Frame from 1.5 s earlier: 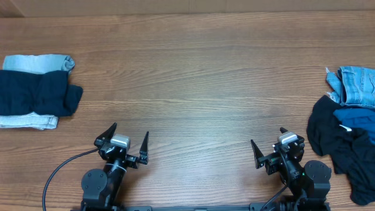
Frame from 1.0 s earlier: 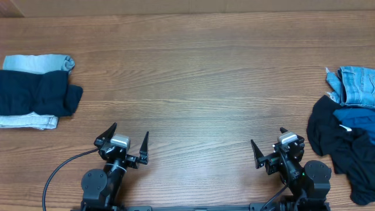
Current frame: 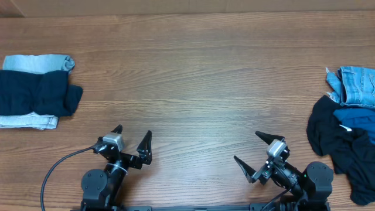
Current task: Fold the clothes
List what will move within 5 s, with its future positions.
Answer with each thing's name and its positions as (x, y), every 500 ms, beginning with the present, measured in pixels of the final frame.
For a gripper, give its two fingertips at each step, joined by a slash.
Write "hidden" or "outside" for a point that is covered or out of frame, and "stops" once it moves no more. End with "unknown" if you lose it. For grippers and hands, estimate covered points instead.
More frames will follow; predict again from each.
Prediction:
black t-shirt: (346, 145) (346, 145) (346, 145) (346, 145) (346, 145) (337, 134) (294, 93) (273, 73) (321, 76) (274, 84) (242, 95)
robot's left gripper: (121, 127)/(148, 132) (119, 122)/(148, 129) (134, 101)/(160, 100) (130, 88)/(161, 90) (133, 90)/(164, 93) (134, 87)/(164, 90) (134, 86)/(165, 89) (137, 86)/(167, 88) (144, 92)/(172, 93) (145, 90)/(173, 91) (142, 85)/(171, 89)
robot's right gripper: (235, 160)/(255, 135) (242, 141)/(263, 125) (235, 103)/(245, 92) (310, 96)/(333, 119) (323, 128)/(335, 149) (346, 109)/(346, 109) (274, 16)/(274, 16) (292, 6)/(292, 6) outside (239, 39)/(239, 39) (237, 54)/(266, 60)

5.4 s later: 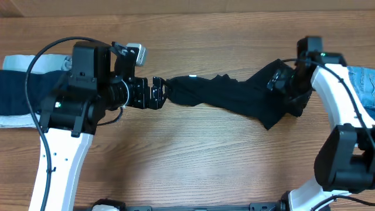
black t-shirt: (245, 95) (244, 95) (244, 95) (241, 97) (235, 100) (230, 103) (241, 101) (253, 100) (250, 98) (240, 111) (235, 117)
robot's right gripper: (269, 90)/(290, 102) (268, 102)/(268, 102) (266, 78)/(288, 85) (285, 87)/(303, 97) (251, 86)/(251, 86) (262, 81)/(262, 81) (275, 80)/(275, 80) (279, 92)/(288, 96) (284, 75)/(284, 75) (186, 146)/(186, 145) (191, 124)/(197, 120)

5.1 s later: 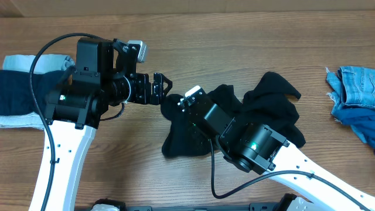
black t-shirt: (234, 117) (224, 121) (224, 121) (221, 112) (214, 90) (209, 89) (206, 94) (203, 100) stops
robot's left gripper: (141, 81)/(171, 84) (160, 89)/(182, 90) (183, 98)/(187, 99) (174, 101)/(189, 101) (184, 54)/(184, 54) (150, 76)/(150, 76) (165, 81)/(166, 81) (107, 73)/(123, 71) (154, 66)/(163, 64) (154, 73)/(164, 72) (153, 73)/(164, 72)
robot's right gripper: (193, 123)/(198, 119) (251, 90)/(256, 91) (242, 145)/(242, 145) (223, 116)/(235, 115) (224, 113)/(236, 112) (234, 107)/(248, 107) (238, 91)/(251, 93) (241, 89)/(256, 93) (234, 89)/(258, 92) (226, 93)/(241, 88) (226, 92)/(235, 89)

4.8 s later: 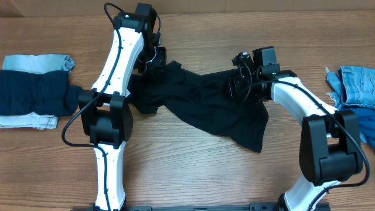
black t-shirt: (203, 100) (210, 100) (217, 100) (221, 103) (224, 108) (223, 108) (223, 109) (206, 90) (193, 87) (193, 100) (193, 103)
robot's left gripper: (153, 73)/(164, 72) (153, 67)/(164, 66) (154, 40)/(172, 40) (181, 60)/(187, 62) (175, 105)/(177, 105) (170, 100)/(175, 100) (169, 74)/(180, 74) (144, 36)/(144, 36) (102, 44)/(102, 44) (96, 74)/(111, 71) (147, 93)/(156, 92)
robot's right gripper: (225, 89)/(237, 85) (233, 86)/(233, 86) (240, 61)/(240, 61) (246, 70)/(246, 70) (247, 79)/(247, 79) (256, 80)/(256, 80) (255, 80)/(255, 80) (259, 82)/(259, 82) (266, 74)/(266, 74) (278, 72)/(278, 72) (277, 72)/(278, 72)

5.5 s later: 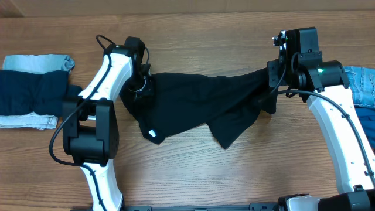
black t-shirt: (193, 103) (192, 102) (191, 96) (176, 75) (180, 72) (186, 82) (191, 94) (195, 101) (198, 102) stops
robot's left gripper: (144, 102)/(153, 101) (151, 111)/(159, 111) (141, 79)/(143, 79) (90, 23)/(91, 23) (64, 25)/(65, 25) outside (99, 47)/(117, 45) (149, 65)/(163, 66) (163, 86)/(173, 87) (166, 99)/(168, 99) (177, 100)/(177, 100)
robot's right gripper: (277, 72)/(278, 72) (277, 72)/(278, 72) (277, 72)/(278, 72) (275, 68)/(275, 68) (304, 44)/(304, 44) (293, 29)/(293, 29) (273, 73)/(273, 73) (272, 73)/(272, 73) (269, 82)/(277, 80) (259, 91)/(273, 91) (257, 89)/(271, 89)

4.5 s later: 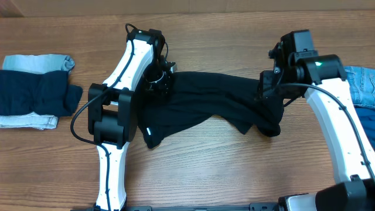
robot's left gripper: (166, 99)/(168, 99) (177, 100)/(177, 100) (173, 124)/(182, 127) (183, 111)/(193, 114) (179, 111)/(179, 111) (175, 114)/(192, 118) (167, 118)/(179, 118) (175, 114)/(178, 114) (167, 89)/(168, 89) (155, 87)/(171, 87) (162, 88)/(174, 85)

